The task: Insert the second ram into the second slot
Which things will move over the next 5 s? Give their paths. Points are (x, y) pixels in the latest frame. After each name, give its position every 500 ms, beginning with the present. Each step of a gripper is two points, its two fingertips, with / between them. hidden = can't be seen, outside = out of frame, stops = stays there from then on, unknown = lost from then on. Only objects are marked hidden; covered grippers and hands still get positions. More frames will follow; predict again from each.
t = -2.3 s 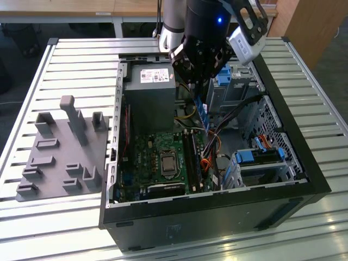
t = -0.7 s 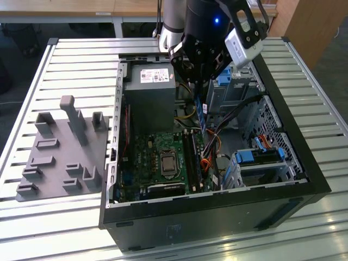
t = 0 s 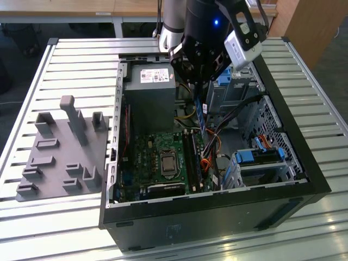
blue RAM stick: (197, 103) (197, 104) (197, 105) (197, 106) (196, 108) (196, 109) (196, 110) (195, 112) (195, 114) (195, 115) (194, 117)
gripper: (197, 111)/(195, 111) (197, 112)/(195, 112) (196, 112)/(195, 112) (196, 114)/(194, 114) (196, 115)/(194, 115) (196, 116)/(194, 116) (196, 118)/(194, 118) (195, 119)/(193, 119) (195, 121)/(193, 121) stops

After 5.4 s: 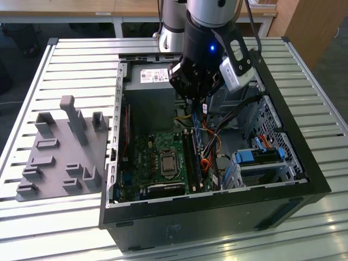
blue RAM stick: (194, 118) (194, 119) (194, 120) (194, 120) (193, 121) (193, 122) (193, 123) (193, 124) (193, 126) (193, 128) (193, 130)
gripper: (194, 124)/(192, 124) (193, 125)/(192, 125) (193, 125)/(191, 125) (193, 126)/(191, 126) (192, 127)/(190, 127) (192, 127)/(190, 127) (191, 128)/(190, 128) (191, 128)/(189, 128) (191, 129)/(189, 129) (191, 131)/(189, 131) (191, 133)/(189, 133)

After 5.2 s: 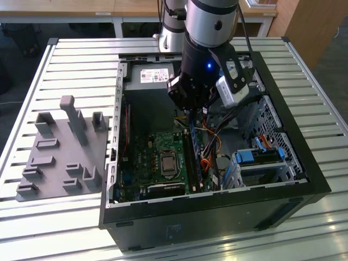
blue RAM stick: (192, 130) (192, 132) (192, 134) (192, 136) (192, 140) (192, 143) (192, 146) (192, 149) (192, 151) (191, 153) (191, 155)
gripper: (191, 134)/(189, 134) (191, 135)/(189, 135) (191, 137)/(189, 137) (190, 139)/(188, 139) (190, 142)/(188, 142) (190, 146)/(188, 146) (191, 148)/(189, 148) (190, 151)/(189, 151) (190, 153)/(188, 153) (190, 154)/(188, 154) (189, 156)/(188, 156)

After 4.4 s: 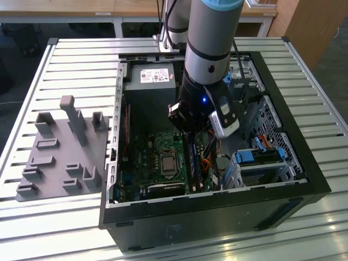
blue RAM stick: (191, 153) (191, 154) (191, 156) (191, 157) (191, 158) (191, 158) (191, 159) stops
gripper: (190, 154)/(188, 154) (189, 156)/(188, 156) (189, 158)/(187, 158) (189, 159)/(187, 159) (189, 160)/(188, 160) (190, 161)/(188, 161) (190, 161)/(188, 161) (190, 162)/(188, 162) stops

